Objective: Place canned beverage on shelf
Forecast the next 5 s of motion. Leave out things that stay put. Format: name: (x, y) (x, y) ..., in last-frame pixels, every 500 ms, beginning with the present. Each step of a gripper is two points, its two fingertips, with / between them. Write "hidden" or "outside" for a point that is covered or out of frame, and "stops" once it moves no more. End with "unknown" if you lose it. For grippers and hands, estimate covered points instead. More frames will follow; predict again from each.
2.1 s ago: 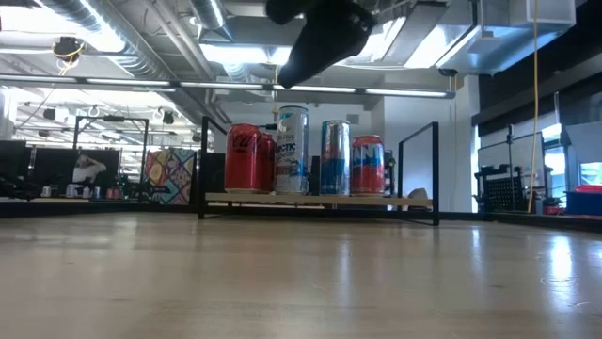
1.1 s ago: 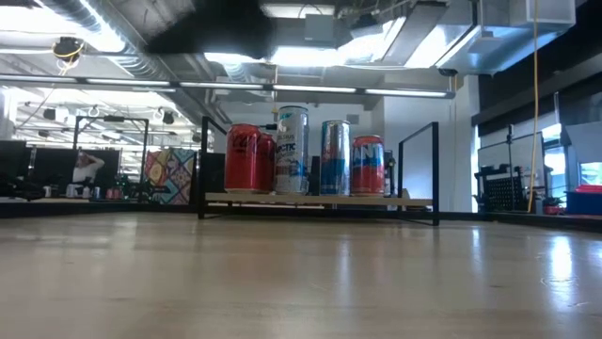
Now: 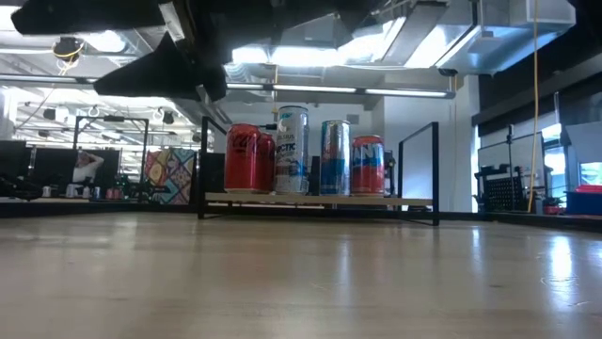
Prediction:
red Fanta can: hidden hidden hidden (0, 137) (1, 139) (57, 73) (135, 67) (233, 46) (323, 50) (390, 66) (380, 99)
robot's left gripper: outside outside outside outside outside outside outside (37, 64)/outside (135, 74)/(140, 0) (159, 87)/(178, 27) (184, 91)/(208, 38)
robot's right gripper: (9, 17)/(94, 85) outside/(59, 26) outside outside outside outside/(64, 57) (97, 1)/(143, 45) outside/(219, 12) (324, 55)/(327, 60) (368, 39)/(372, 53) (358, 61)/(360, 82)

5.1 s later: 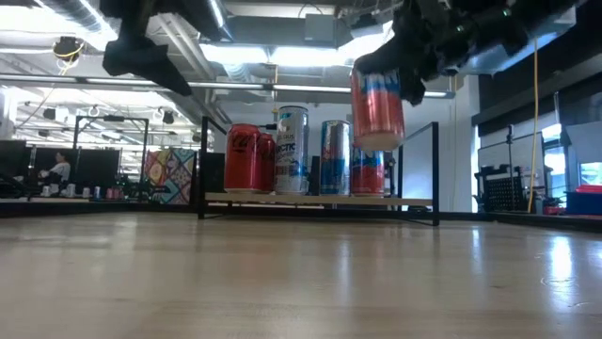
red Fanta can: (378, 105) (382, 129) (385, 153) (388, 177) (388, 177) (385, 171) (381, 164) (378, 161) stops
robot's left gripper: (188, 93)/(213, 42) (197, 92)/(225, 42) (200, 86)/(228, 30) (198, 86)/(224, 28) (198, 85)/(224, 24) (199, 84)/(225, 23) (201, 85)/(227, 24) (203, 85)/(230, 27) (204, 85)/(229, 28) (211, 80)/(236, 21) (244, 39)/outside
robot's right gripper: (356, 70)/(359, 92) (361, 142)/(358, 157) (366, 158)/(359, 173) (375, 125)/(375, 143) (373, 155)/(374, 169) (388, 110)/(387, 125) (373, 117)/(383, 125) (366, 149)/(377, 153) (362, 148)/(375, 150) (366, 124)/(377, 129) (383, 6)/(386, 34)

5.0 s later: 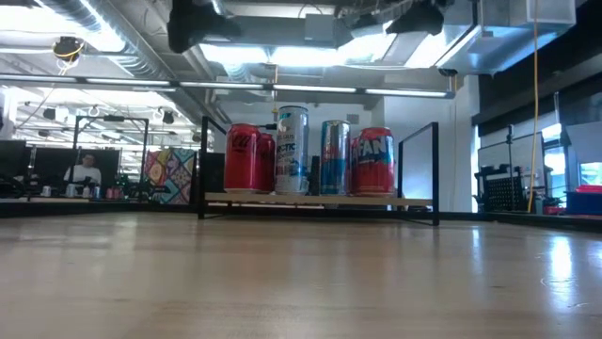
robot's left gripper: (244, 39)/outside (210, 22)/(209, 20) (199, 40)/(199, 38) (204, 43)/(204, 43) (198, 36)/(198, 36) (161, 84)/(161, 83) stops
robot's right gripper: (383, 6)/(386, 34) outside/(386, 16) (397, 11)/(397, 41) (450, 61)/(450, 67) (452, 80)/(450, 85) (453, 82)/(451, 88) (453, 101)/(451, 107) (457, 135)/(456, 140) (458, 136)/(456, 140) (465, 80)/(462, 86) (464, 102)/(462, 107)

